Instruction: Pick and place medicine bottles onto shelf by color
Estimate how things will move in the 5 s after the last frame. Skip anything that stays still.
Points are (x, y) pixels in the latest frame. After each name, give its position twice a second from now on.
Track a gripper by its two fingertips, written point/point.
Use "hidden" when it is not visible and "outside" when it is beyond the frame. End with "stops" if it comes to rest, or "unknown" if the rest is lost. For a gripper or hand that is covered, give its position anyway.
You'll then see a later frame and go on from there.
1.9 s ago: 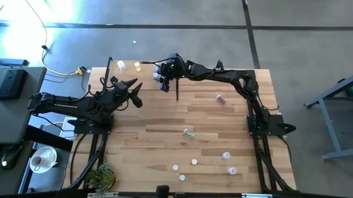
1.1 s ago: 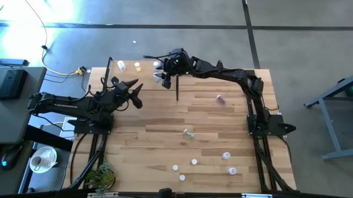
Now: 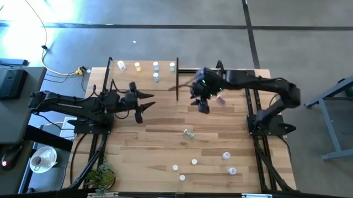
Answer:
robot's left gripper: (154, 96)/(156, 102) (163, 107)/(162, 115) (171, 129)/(169, 137) (174, 146)/(171, 153) (175, 158)/(171, 166) (177, 163)/(173, 170) (177, 162)/(173, 169) (177, 164)/(173, 172) (178, 165)/(174, 172) stops
robot's right gripper: (191, 105)/(191, 100) (199, 118)/(199, 112) (199, 115)/(201, 109) stops

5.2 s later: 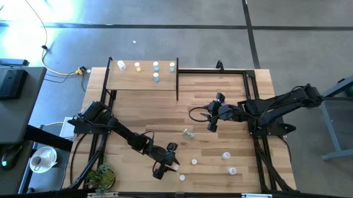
yellow medicine bottle with white cap: (174, 167) (174, 166) (175, 164) (167, 132) (160, 99) (147, 76) (139, 71) hidden hidden hidden hidden
robot's left gripper: (179, 166)/(176, 172) (179, 167)/(177, 171) (180, 163)/(178, 168) (182, 138)/(181, 143) (170, 97)/(171, 102) (147, 69)/(151, 72) (138, 69)/(142, 70) (137, 72)/(142, 73) stops

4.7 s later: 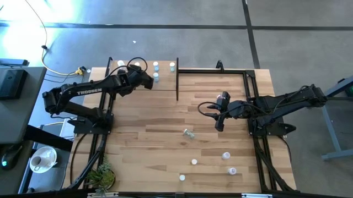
robot's left gripper: (138, 74)/(142, 75) (136, 72)/(143, 74) (136, 74)/(142, 75) (135, 74)/(140, 75) (136, 73)/(141, 75) (136, 74)/(142, 76) (136, 73)/(143, 75) (136, 67)/(144, 70) (144, 69)/(151, 74) (159, 95)/(162, 103) (170, 126)/(168, 135)

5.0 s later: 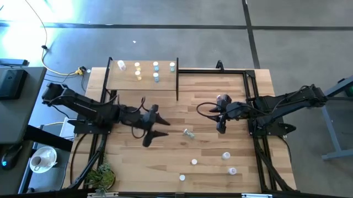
robot's left gripper: (170, 126)/(168, 135) (169, 127)/(167, 136) (169, 125)/(168, 134) (169, 125)/(167, 134) (169, 125)/(167, 134) (169, 124)/(168, 132) (163, 108)/(164, 116) (159, 99)/(161, 107) stops
robot's right gripper: (208, 117)/(209, 112) (218, 117)/(221, 113) (220, 131)/(222, 126) (225, 142)/(227, 137) (222, 143)/(224, 137) (207, 137)/(208, 131) (196, 125)/(197, 120) (190, 115)/(192, 106) (185, 122)/(186, 114) (186, 134)/(187, 127) (186, 136)/(188, 129)

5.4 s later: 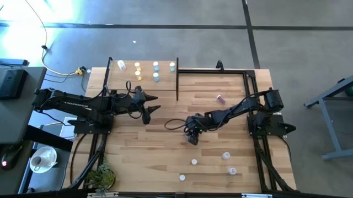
green medicine bottle with white cap: (189, 133) (189, 133) (186, 128) (183, 112) (180, 110) (177, 111) (175, 112) (174, 111) (175, 111) (176, 105) (174, 103)
robot's left gripper: (158, 98)/(161, 105) (158, 98)/(161, 106) (158, 99)/(161, 106) (169, 103)/(170, 111) (178, 106)/(178, 115) (179, 109)/(178, 118) (180, 109)/(179, 118) (179, 110)/(179, 115) (180, 111)/(179, 113) (180, 105)/(180, 107) (176, 102)/(176, 105)
robot's right gripper: (187, 135)/(188, 131) (186, 134)/(187, 131) (185, 129)/(185, 126) (183, 115)/(183, 111) (181, 111)/(181, 107) (178, 115)/(178, 111) (175, 115)/(175, 111) (175, 115)/(175, 111) (175, 116)/(175, 110) (182, 110)/(184, 102) (184, 90)/(187, 83)

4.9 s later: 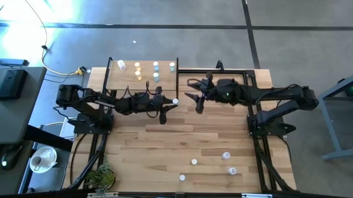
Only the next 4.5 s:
green medicine bottle with white cap: (175, 102) (172, 103) (171, 104) (172, 104) (173, 104) (173, 103) (173, 102) (173, 101) (173, 89) (173, 77)
robot's left gripper: (177, 102)/(177, 105) (172, 104)/(172, 106) (171, 104)/(172, 107) (171, 105)/(172, 107) (173, 105)/(173, 108) (173, 104)/(173, 107) (173, 103)/(173, 108) (167, 99)/(169, 106) (160, 95)/(161, 102) (156, 93)/(158, 100)
robot's right gripper: (185, 93)/(187, 85) (181, 94)/(182, 87) (174, 108)/(174, 100) (170, 107)/(170, 100) (170, 108)/(170, 101) (170, 107)/(170, 103) (170, 107)/(170, 103) (170, 102)/(171, 98) (170, 76)/(171, 72) (171, 71)/(172, 68)

